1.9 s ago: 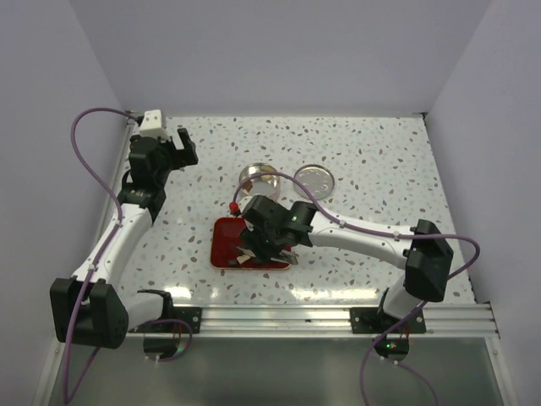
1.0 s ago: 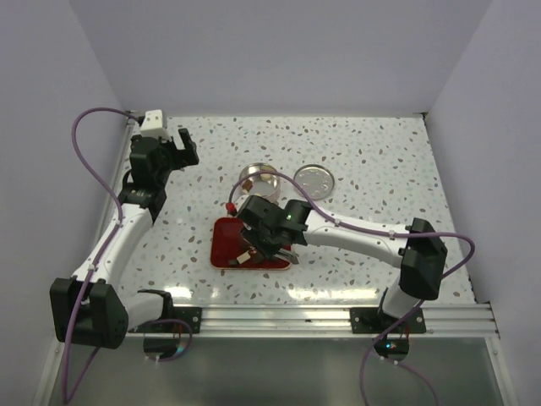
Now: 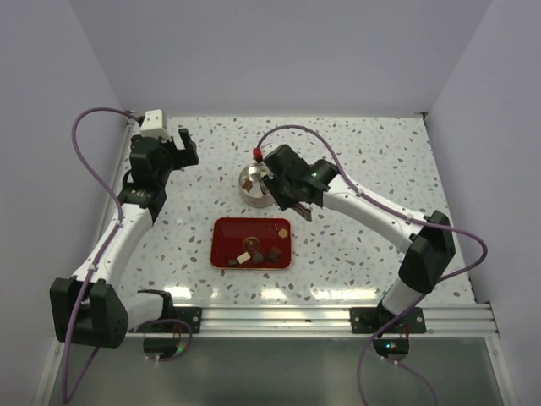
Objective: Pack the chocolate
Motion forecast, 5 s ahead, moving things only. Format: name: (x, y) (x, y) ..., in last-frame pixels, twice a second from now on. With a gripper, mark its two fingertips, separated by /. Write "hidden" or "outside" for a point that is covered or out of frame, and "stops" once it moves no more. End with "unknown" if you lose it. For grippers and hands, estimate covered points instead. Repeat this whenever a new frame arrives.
metal tongs: (285, 198) (280, 184) (285, 193) (287, 244) (282, 261) (281, 263) (281, 265) (280, 267) (281, 237) (281, 191) (277, 186)
dark heart-shaped chocolate: (258, 258) (258, 258) (258, 258) (258, 258) (258, 258) hidden hidden hidden hidden (259, 172) (258, 187)
robot's right gripper: (281, 201)/(288, 196) (275, 186)/(286, 178) (279, 193)/(290, 185) (277, 244)/(287, 235) (273, 265)/(284, 254) (276, 273)/(287, 262) (275, 275)/(286, 264) (276, 273)/(283, 265) (274, 246)/(281, 239) (278, 194)/(286, 188) (273, 189)/(283, 182)

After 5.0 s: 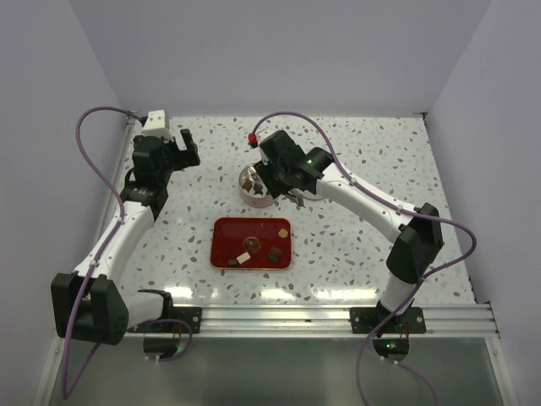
metal tongs: (276, 186) (279, 193) (270, 242) (270, 254) (271, 265) (270, 266) (268, 266) (269, 267) (270, 268) (280, 240) (292, 201)
white chocolate piece: (243, 257) (243, 257) (243, 257) (243, 257) (243, 257) (243, 257) (243, 257) (242, 257) (242, 257) hidden (270, 175)
robot's right gripper: (272, 189)/(283, 181) (273, 197)/(283, 189) (261, 246)/(270, 237) (264, 261)/(273, 252) (266, 269)/(275, 259) (264, 271)/(274, 261) (262, 271)/(272, 261) (263, 272)/(272, 262) (264, 271)/(271, 263) (271, 247)/(278, 240) (289, 202)/(297, 196)

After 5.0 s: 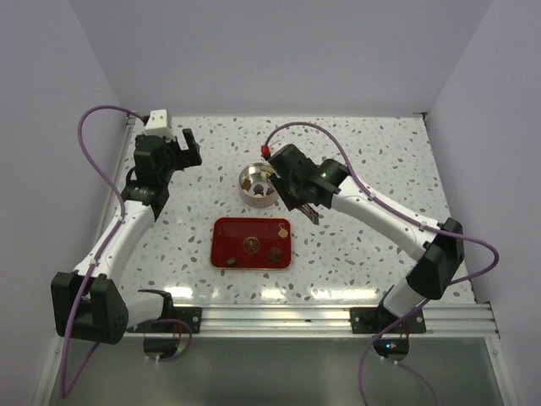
metal tongs: (293, 198) (282, 182) (280, 182) (298, 178) (339, 174) (357, 186) (354, 205) (342, 218) (342, 223) (341, 233) (341, 233)
white chocolate piece: (270, 175) (260, 166) hidden hidden (265, 176) stops
robot's right gripper: (289, 200)/(297, 194) (279, 183)/(287, 177) (276, 186)/(286, 179) (286, 185)/(296, 179) (337, 175)/(349, 172) (353, 194)/(363, 192) (349, 209)/(360, 207) (336, 222)/(347, 220) (338, 227)/(352, 225) (330, 236)/(355, 233) (331, 223)/(360, 220)

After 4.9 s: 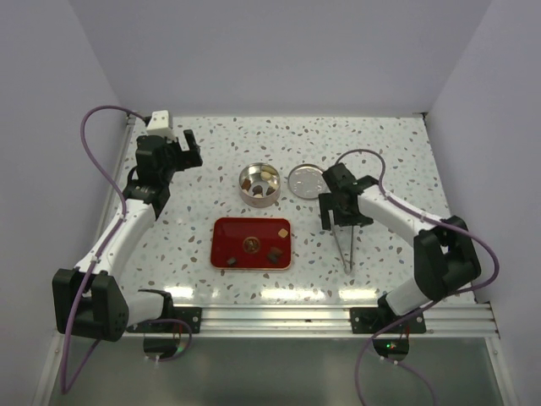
round tin lid: (308, 181) (308, 181) (308, 181) (308, 181) (308, 179) (309, 171) (301, 159) (286, 148) (278, 142) stops
robot's left gripper: (168, 150)/(198, 147) (170, 150)/(200, 147) (186, 148)/(215, 149) (196, 143)/(223, 145) (196, 143)/(224, 145) (199, 137)/(227, 140) (236, 125)/(258, 135) (255, 125)/(270, 131) (257, 132)/(269, 136) (265, 145)/(270, 147) (268, 152)/(269, 152)
robot's right gripper: (331, 228)/(359, 225) (335, 182)/(366, 178) (322, 179)/(337, 176) (325, 181)/(334, 180) (326, 177)/(328, 177) (329, 172)/(329, 172) (333, 138)/(333, 138) (305, 134)/(305, 134) (301, 135)/(301, 135) (300, 136)/(300, 136) (296, 139)/(303, 137)

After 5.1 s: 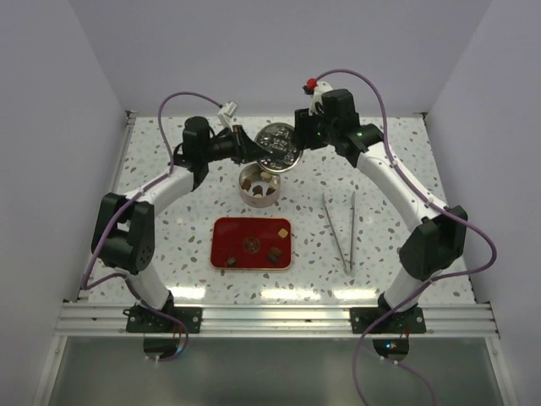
round tin lid: (278, 147) (262, 134) (273, 139) (270, 146) (268, 149) (276, 156) (280, 159) (284, 159) (287, 159) (289, 151) (290, 144)
robot's left gripper: (268, 153)/(270, 153) (253, 134)/(255, 136) (256, 137)/(259, 141) (257, 144)/(260, 147) (258, 148)/(260, 150) (266, 153)/(268, 156) (274, 159)/(276, 162) (277, 159)/(279, 161) (273, 156)/(281, 169) (259, 153)/(278, 171) (247, 157)/(273, 177)
robot's right gripper: (293, 140)/(306, 137) (299, 136)/(325, 131) (294, 127)/(311, 134) (292, 136)/(307, 146) (291, 140)/(303, 152) (290, 139)/(301, 150) (291, 151)/(299, 160) (292, 154)/(295, 159) (292, 152)/(293, 154) (292, 151)/(293, 153) (296, 135)/(297, 137)

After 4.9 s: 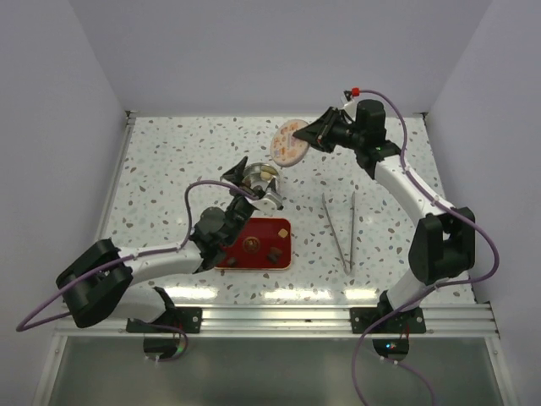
round tin lid: (290, 143) (290, 148) (284, 161) (278, 174) (276, 175) (276, 178) (271, 179) (268, 179) (264, 178) stops
robot's left gripper: (248, 156)/(274, 176) (232, 145)/(258, 162) (249, 159)/(264, 165) (249, 164)/(262, 167) (242, 170)/(258, 172) (239, 179)/(255, 178) stops
robot's right gripper: (295, 135)/(296, 137) (296, 133)/(297, 134) (285, 156)/(286, 157) (282, 167)/(283, 168) (282, 172)/(285, 175) (284, 178)/(289, 183) (279, 179)/(285, 184) (274, 180)/(281, 184) (271, 179)/(278, 183) stops

